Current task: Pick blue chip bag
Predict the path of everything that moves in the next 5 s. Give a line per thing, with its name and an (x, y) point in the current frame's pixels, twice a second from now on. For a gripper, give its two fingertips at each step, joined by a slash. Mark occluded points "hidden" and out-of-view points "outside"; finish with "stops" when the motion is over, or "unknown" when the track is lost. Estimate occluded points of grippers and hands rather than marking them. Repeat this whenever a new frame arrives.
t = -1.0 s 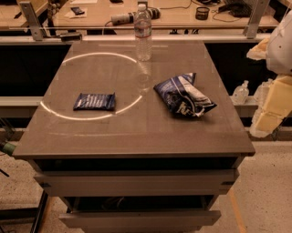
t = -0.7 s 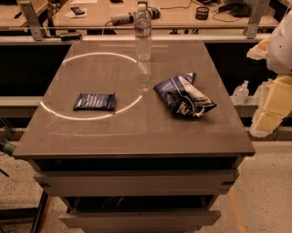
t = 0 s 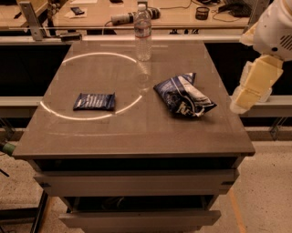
blue chip bag: (183, 96) (183, 96) (183, 96) (183, 96) (183, 96) (183, 96) (183, 96) (181, 90) (182, 85) (179, 71) (175, 53)
robot gripper with yellow fingers: (237, 111)/(235, 95) (220, 105)/(221, 89) (205, 103)/(205, 89) (202, 107)/(202, 90) (198, 112)/(199, 93) (195, 114)/(197, 94) (192, 116)/(195, 95) (194, 107)/(195, 91) (197, 98)/(196, 86) (198, 82)/(197, 70) (199, 66)/(201, 52)

